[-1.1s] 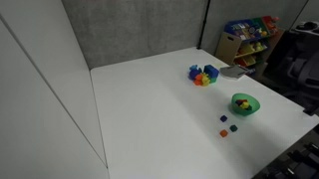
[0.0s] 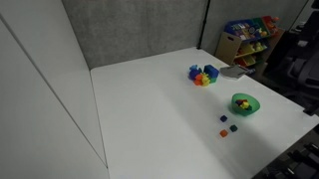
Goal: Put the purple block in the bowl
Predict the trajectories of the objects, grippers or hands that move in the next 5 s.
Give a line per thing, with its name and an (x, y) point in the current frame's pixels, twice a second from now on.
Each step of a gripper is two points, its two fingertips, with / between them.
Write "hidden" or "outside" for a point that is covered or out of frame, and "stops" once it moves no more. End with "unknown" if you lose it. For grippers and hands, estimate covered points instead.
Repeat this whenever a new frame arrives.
purple block: (224, 118) (224, 118) (224, 118) (224, 118) (224, 118) (224, 118) (224, 118) (224, 118) (223, 115) (222, 109) (231, 101)
gripper: (308, 54)/(298, 56) (284, 70)/(272, 75) (268, 88)/(254, 93) (259, 99)/(245, 104) (252, 108)/(239, 114) (240, 112)/(226, 116) (232, 115)/(219, 119) (230, 116)/(218, 121) (224, 118)/(220, 120) (222, 113)/(219, 114) (231, 97)/(228, 99)

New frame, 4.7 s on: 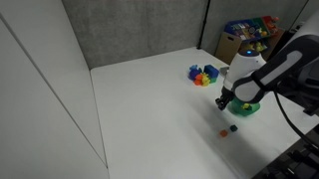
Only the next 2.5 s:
purple block: (222, 107) (236, 97) (245, 100) (248, 106) stops
gripper: (224, 107)/(220, 109) (237, 94)/(233, 96) (252, 92)/(244, 96) (262, 86)/(249, 93) (274, 75)/(260, 81) (287, 56)/(271, 60)

